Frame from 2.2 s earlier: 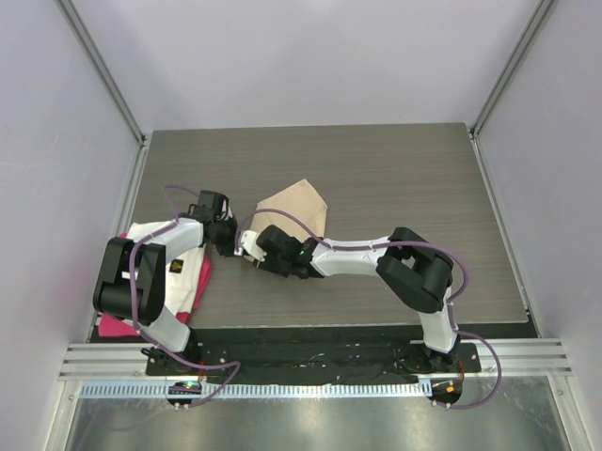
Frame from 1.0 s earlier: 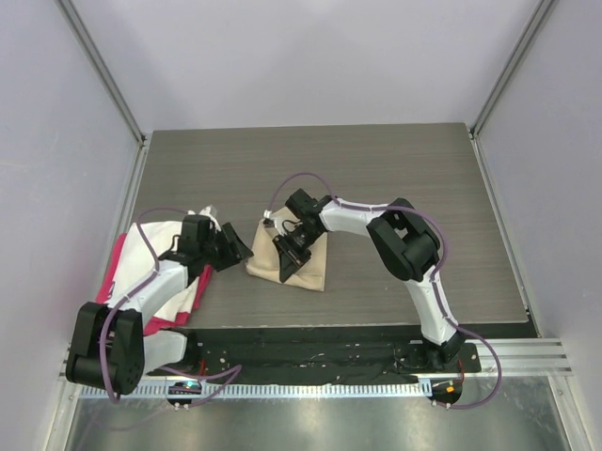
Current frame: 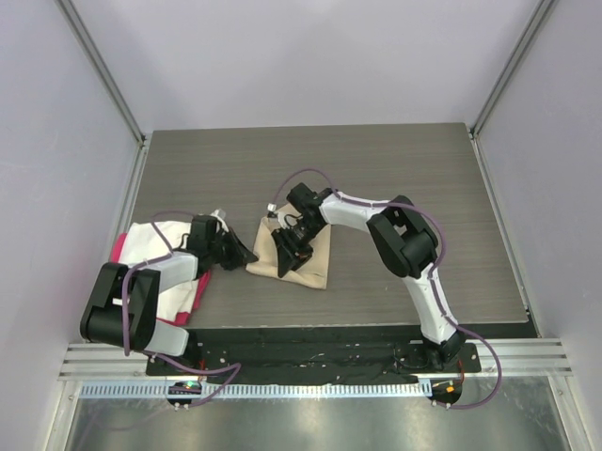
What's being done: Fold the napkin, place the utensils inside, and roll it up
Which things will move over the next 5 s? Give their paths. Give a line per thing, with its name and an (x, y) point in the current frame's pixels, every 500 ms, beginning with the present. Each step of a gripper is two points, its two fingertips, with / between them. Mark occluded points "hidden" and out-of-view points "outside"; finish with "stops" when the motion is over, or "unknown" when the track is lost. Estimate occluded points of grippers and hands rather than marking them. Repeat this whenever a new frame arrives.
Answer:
robot's left gripper: (255, 258)/(256, 258) (254, 260)/(254, 260) (254, 260)/(254, 260) (254, 260)/(254, 260) (248, 258)/(257, 252) (240, 254)/(254, 247) (248, 259)/(256, 255) (254, 262)/(255, 262) stops
robot's right gripper: (280, 275)/(287, 274) (273, 271)/(285, 254) (281, 276)/(289, 257) (280, 280)/(285, 266) (281, 276)/(283, 272) (281, 283)/(282, 280) (279, 282)/(281, 282) (279, 282)/(281, 282) (274, 274)/(287, 268) (293, 271)/(310, 253) (306, 283)/(321, 265)

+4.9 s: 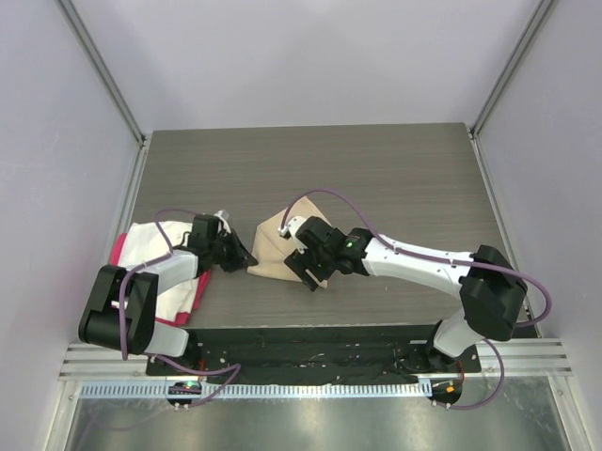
beige napkin: (293, 247) (293, 247) (293, 247) (293, 247) (294, 250) (295, 250) (295, 250) (295, 250) (296, 250) (297, 254) (297, 262)
robot's left gripper: (255, 262)/(256, 261) (255, 262)/(256, 262) (255, 262)/(256, 262) (255, 262)/(256, 262) (255, 262)/(255, 262) (256, 262)/(257, 262) (257, 262)/(257, 262) (258, 262)/(258, 261) (258, 261)/(258, 261) (253, 261)/(264, 254) (240, 264)/(257, 255)
robot's right gripper: (305, 281)/(321, 262) (309, 288)/(323, 272) (311, 292)/(324, 276) (312, 290)/(326, 270) (314, 289)/(318, 283) (316, 291)/(319, 289) (304, 272)/(319, 257) (284, 282)/(293, 260) (284, 283)/(291, 265) (287, 280)/(289, 275) (288, 292)/(290, 289)

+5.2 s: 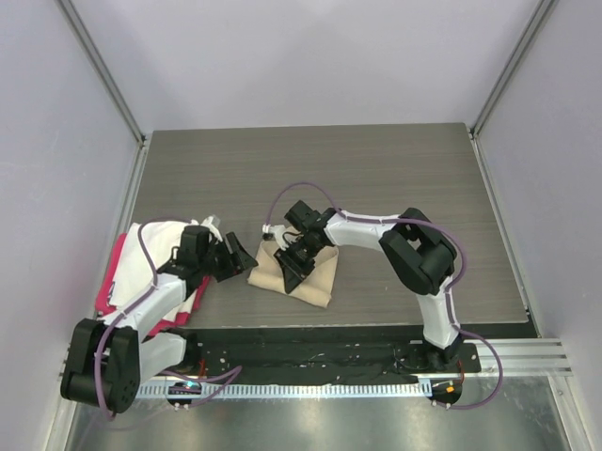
robot's left gripper: (241, 269)/(256, 262) (248, 271)/(256, 266) (255, 272)/(255, 272) (256, 271)/(256, 271) (255, 270)/(255, 270) (255, 270)/(255, 270) (237, 260)/(253, 252) (240, 274)/(254, 266) (250, 273)/(259, 267) (259, 268)/(259, 268) (258, 270)/(258, 270)
robot's right gripper: (287, 292)/(289, 290) (286, 292)/(288, 291) (283, 291)/(290, 286) (281, 277)/(292, 256) (283, 286)/(289, 267) (286, 287)/(290, 273) (284, 286)/(287, 281) (285, 295)/(288, 293) (286, 294)/(288, 293) (284, 286)/(294, 279) (279, 292)/(290, 269)

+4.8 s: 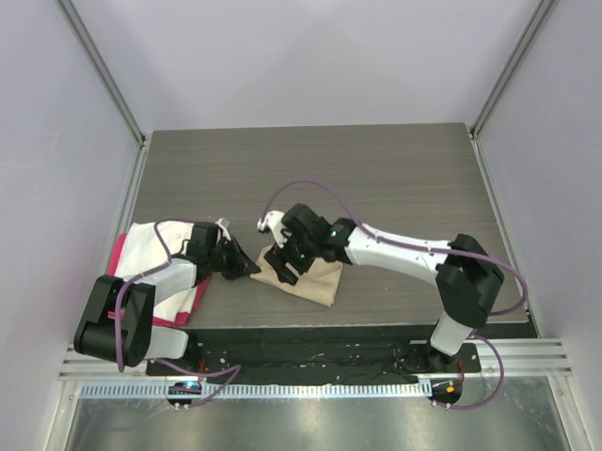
beige napkin: (301, 269) (301, 269) (300, 267) (299, 272) (299, 274) (299, 273) (299, 273) (299, 272) (298, 274) (296, 280) (295, 284)
robot's left gripper: (258, 269)/(259, 269) (258, 271)/(258, 271) (250, 271)/(259, 266) (244, 265)/(257, 258) (256, 269)/(262, 265) (261, 271)/(262, 271) (263, 269)/(263, 269) (263, 269)/(263, 269) (258, 268)/(263, 264) (247, 267)/(259, 260) (248, 276)/(259, 270)
robot's right gripper: (280, 280)/(293, 260) (282, 292)/(292, 268) (288, 285)/(291, 279) (285, 290)/(287, 287) (284, 291)/(286, 290) (284, 288)/(292, 282) (282, 289)/(293, 268) (288, 292)/(295, 275) (289, 289)/(292, 283) (284, 298)/(287, 294) (284, 300)/(286, 297)

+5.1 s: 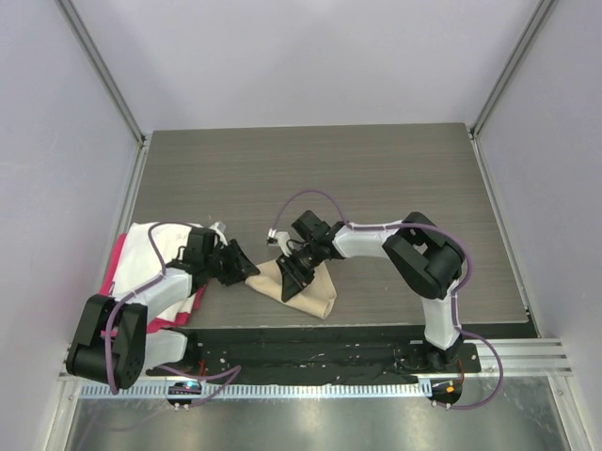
robot's left gripper: (250, 276)/(259, 271) (256, 274)/(258, 273) (258, 274)/(259, 273) (258, 274)/(259, 273) (247, 273)/(262, 263) (245, 274)/(260, 265) (255, 271)/(256, 271) (257, 271)/(257, 270) (257, 271)/(257, 271) (247, 273)/(262, 263) (239, 270)/(255, 261)
robot's right gripper: (284, 300)/(286, 297) (285, 296)/(294, 285) (276, 299)/(284, 278) (283, 295)/(286, 287) (282, 293)/(285, 289) (282, 293)/(284, 290) (281, 292)/(286, 286) (275, 294)/(287, 272) (284, 293)/(290, 279) (283, 290)/(286, 284) (277, 293)/(279, 290)

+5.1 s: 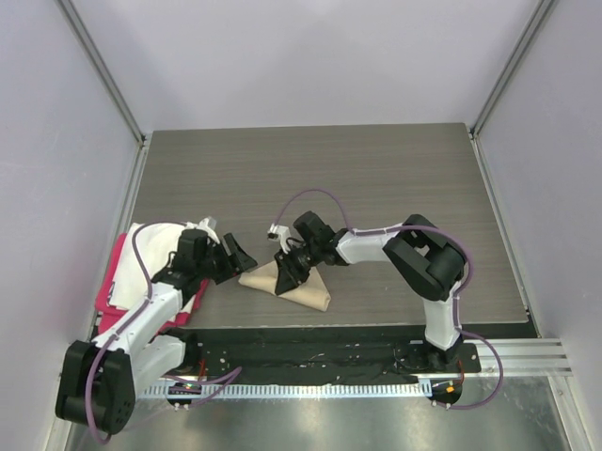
robot's left gripper: (239, 270)/(255, 262) (247, 275)/(251, 273) (251, 274)/(251, 274) (253, 274)/(253, 274) (254, 274)/(254, 273) (254, 272)/(254, 272) (240, 268)/(257, 259) (231, 267)/(249, 259) (245, 272)/(256, 266) (255, 271)/(256, 271) (258, 270)/(258, 269)
robot's right gripper: (277, 293)/(279, 290) (278, 293)/(279, 291) (278, 291)/(288, 282) (274, 286)/(287, 267) (277, 292)/(284, 277) (278, 291)/(285, 277) (280, 286)/(283, 281) (279, 288)/(282, 285) (280, 289)/(283, 288) (280, 284)/(286, 282) (278, 289)/(289, 270)

